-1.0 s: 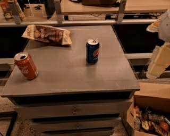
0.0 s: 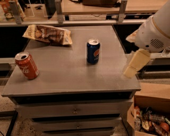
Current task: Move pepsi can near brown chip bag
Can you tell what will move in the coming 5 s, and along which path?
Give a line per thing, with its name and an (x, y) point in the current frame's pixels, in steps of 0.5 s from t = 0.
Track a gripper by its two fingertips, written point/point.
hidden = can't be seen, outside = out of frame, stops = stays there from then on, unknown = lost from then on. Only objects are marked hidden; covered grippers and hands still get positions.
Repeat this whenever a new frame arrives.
blue pepsi can: (92, 52) (92, 52) (92, 52) (92, 52) (92, 52) (92, 52) (90, 53) (83, 48) (77, 43) (73, 39) (70, 39)
robot gripper: (125, 75)/(127, 39) (114, 73)/(118, 40) (102, 70)/(109, 41) (94, 68)/(102, 42) (92, 66)/(99, 42) (91, 63)/(97, 42) (87, 58)/(90, 46) (81, 53)/(84, 42) (75, 47)/(79, 37) (70, 43)/(74, 32) (67, 43)/(71, 32)

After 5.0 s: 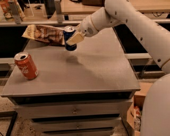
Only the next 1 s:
blue pepsi can: (70, 39) (71, 41) (71, 43)
robot gripper: (67, 43)/(71, 32) (68, 45)/(71, 35) (69, 47)/(71, 37)

